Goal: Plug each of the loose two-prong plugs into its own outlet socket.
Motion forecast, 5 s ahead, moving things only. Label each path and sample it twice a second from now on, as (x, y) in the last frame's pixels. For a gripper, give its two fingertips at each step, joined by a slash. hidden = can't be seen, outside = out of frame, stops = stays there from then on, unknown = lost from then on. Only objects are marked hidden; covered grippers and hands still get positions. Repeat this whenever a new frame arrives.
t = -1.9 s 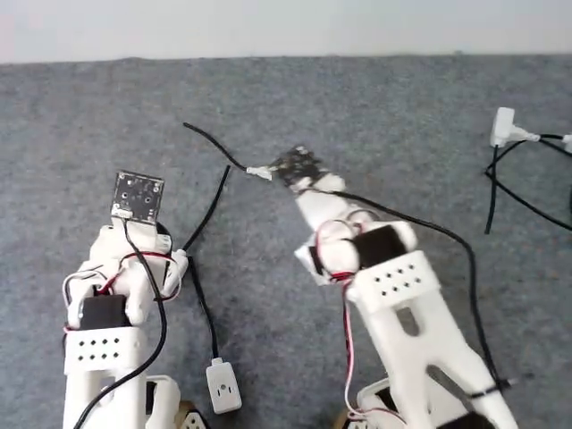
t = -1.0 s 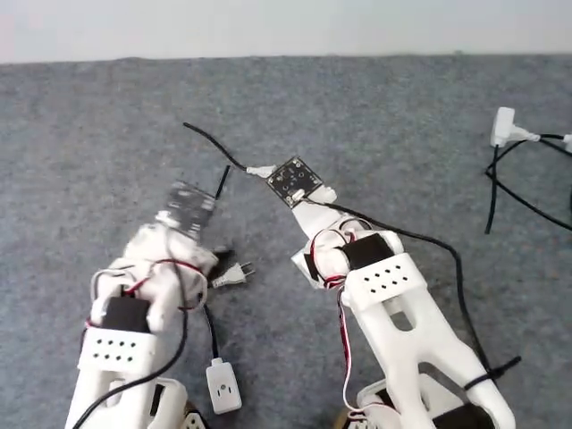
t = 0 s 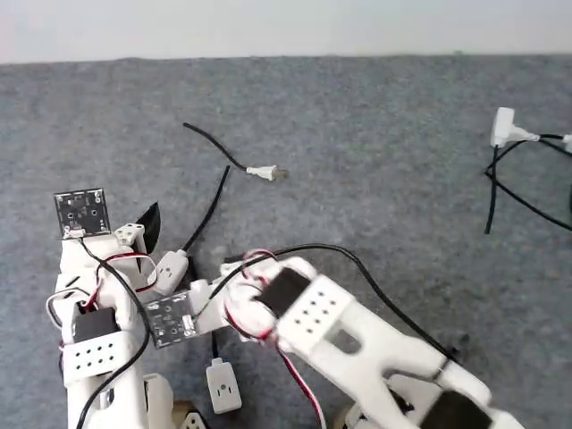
white two-prong plug with black cord: (190, 291) (190, 291) (190, 291) (190, 293) (191, 294) (197, 258) (236, 211) (304, 180) (337, 168) (342, 172) (347, 184)
left gripper: (94, 213)/(158, 202) (78, 215)/(142, 200) (71, 216)/(134, 199) (71, 216)/(134, 199) (71, 216)/(134, 199) (71, 214)/(133, 197) (73, 213)/(136, 197) (74, 212)/(139, 198) stops
right gripper: (237, 302)/(241, 266) (239, 298)/(236, 265) (240, 294)/(234, 267) (238, 292)/(235, 274) (236, 296)/(236, 280) (236, 271)/(239, 256) (276, 244)/(285, 231) (333, 230)/(348, 221) (354, 220)/(373, 215) (357, 219)/(375, 214) (361, 223)/(378, 218)

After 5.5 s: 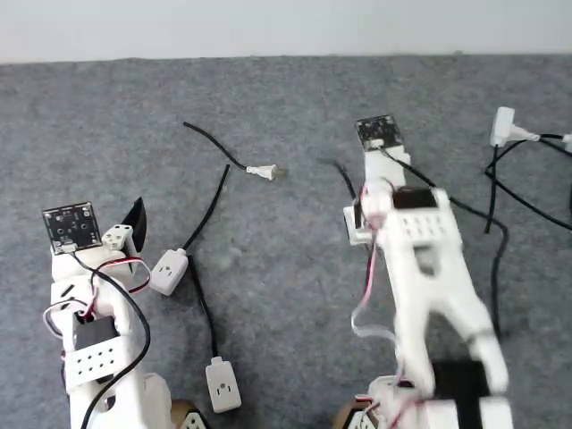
white two-prong plug with black cord: (353, 196) (351, 201) (358, 198) (361, 129) (329, 10) (281, 9) (204, 27) (161, 64) (166, 109) (177, 139) (179, 146)
left gripper: (77, 209)/(141, 197) (77, 209)/(141, 197) (91, 206)/(156, 198) (123, 193)/(186, 198) (179, 143)/(237, 164) (238, 163)/(289, 200) (333, 221)/(365, 273) (329, 252)/(335, 288) (317, 246)/(333, 290) (322, 261)/(335, 299) (324, 284)/(315, 362)
right gripper: (366, 226)/(380, 223) (363, 230)/(378, 226) (371, 226)/(386, 221) (366, 162)/(384, 158) (327, 67)/(351, 61) (290, 62)/(315, 52) (251, 88)/(273, 72) (222, 122)/(242, 102) (231, 164)/(251, 142) (244, 190)/(262, 169) (245, 195)/(264, 173)

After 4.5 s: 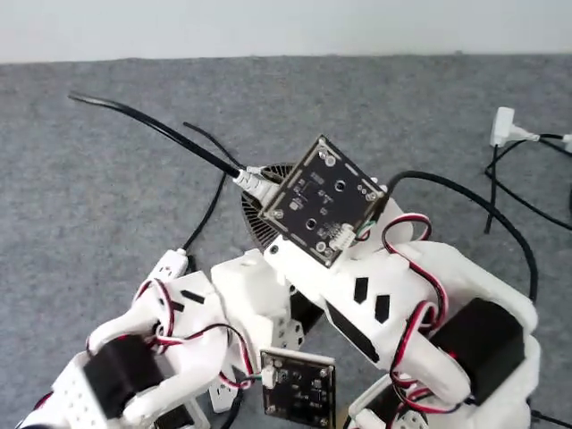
white two-prong plug with black cord: (177, 139) (179, 146) (161, 178) (151, 135) (149, 153) (147, 170) (145, 185) (148, 197) (160, 218) (168, 219) (167, 213)
left gripper: (322, 261)/(335, 299) (324, 284)/(315, 362) (286, 273)/(290, 349) (279, 249)/(320, 311) (277, 258)/(318, 319) (275, 267)/(316, 326) (273, 273)/(314, 332) (274, 269)/(311, 329) (275, 265)/(309, 326) (271, 268)/(307, 328) (260, 272)/(303, 331)
right gripper: (244, 190)/(262, 169) (245, 195)/(264, 173) (231, 222)/(248, 196) (223, 197)/(243, 171) (222, 210)/(241, 184) (221, 223)/(239, 198) (219, 235)/(237, 210) (223, 246)/(240, 221) (235, 262)/(251, 236) (229, 257)/(245, 231) (209, 242)/(225, 218)

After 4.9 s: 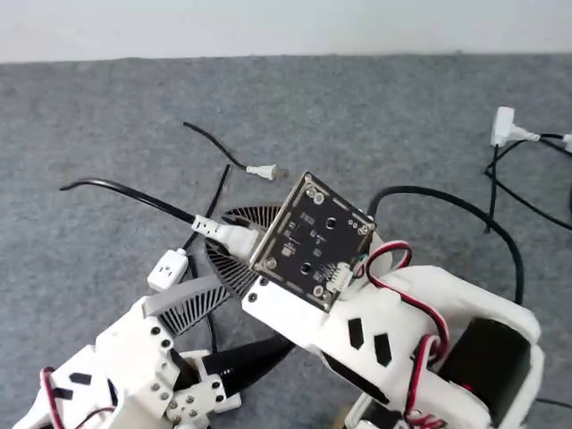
white two-prong plug with black cord: (165, 212) (176, 219) (186, 226) (194, 226) (201, 222) (243, 260) (308, 326) (312, 338) (312, 338) (312, 338) hidden
left gripper: (261, 273)/(304, 332) (258, 264)/(299, 324) (256, 254)/(295, 315) (258, 251)/(295, 313) (263, 252)/(298, 315) (270, 256)/(304, 317) (278, 260)/(313, 320) (278, 261)/(313, 321) (232, 216)/(278, 256) (151, 218)/(209, 233) (106, 223)/(171, 221)
right gripper: (206, 240)/(222, 215) (221, 251)/(237, 227) (237, 262)/(251, 238) (244, 267)/(259, 244) (247, 267)/(261, 245) (259, 265)/(281, 241) (279, 260)/(313, 234) (286, 259)/(325, 232) (323, 242)/(360, 217) (300, 277)/(333, 249) (273, 332)/(290, 295)

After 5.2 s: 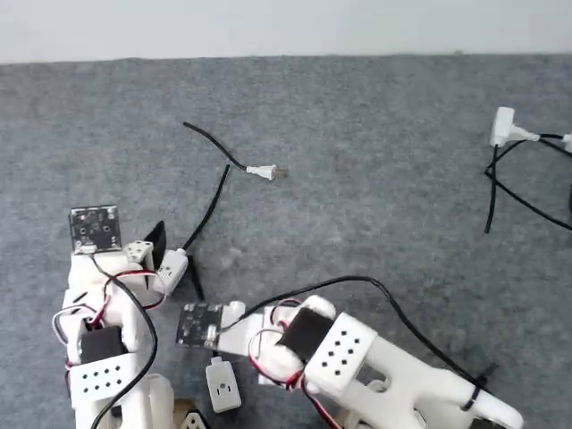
left gripper: (98, 225)/(164, 220) (92, 220)/(157, 212) (92, 219)/(156, 211) (91, 219)/(156, 211) (92, 220)/(156, 212) (92, 220)/(157, 212) (91, 219)/(156, 210) (97, 220)/(161, 214) (131, 229)/(194, 237) (165, 238)/(226, 260) (190, 244)/(249, 277)
right gripper: (261, 359)/(269, 316) (256, 365)/(256, 323) (260, 358)/(258, 317) (263, 352)/(263, 314) (266, 349)/(265, 321) (266, 346)/(266, 327) (267, 346)/(267, 328) (266, 342)/(266, 325) (258, 325)/(260, 306) (250, 308)/(254, 287) (245, 297)/(250, 276)

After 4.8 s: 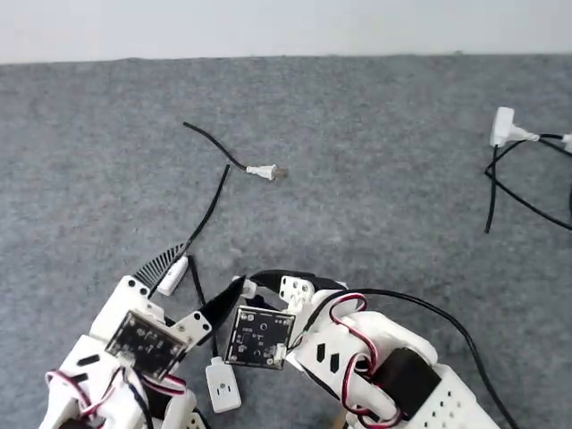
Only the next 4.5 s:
white two-prong plug with black cord: (306, 313) (305, 313) (304, 313) (304, 313) (305, 312) (304, 317) (297, 345) (291, 366) (291, 366) hidden
left gripper: (186, 243)/(246, 274) (197, 246)/(254, 280) (208, 250)/(261, 287) (202, 248)/(255, 281) (193, 245)/(245, 274) (170, 243)/(224, 263) (94, 241)/(152, 241) (26, 245)/(90, 225) (0, 287)/(21, 250) (0, 299)/(25, 270)
right gripper: (245, 298)/(250, 276) (244, 297)/(249, 276) (244, 297)/(248, 275) (245, 297)/(248, 277) (245, 297)/(249, 278) (245, 303)/(249, 286) (239, 334)/(243, 317) (234, 359)/(238, 342) (231, 362)/(235, 344) (228, 374)/(230, 356)

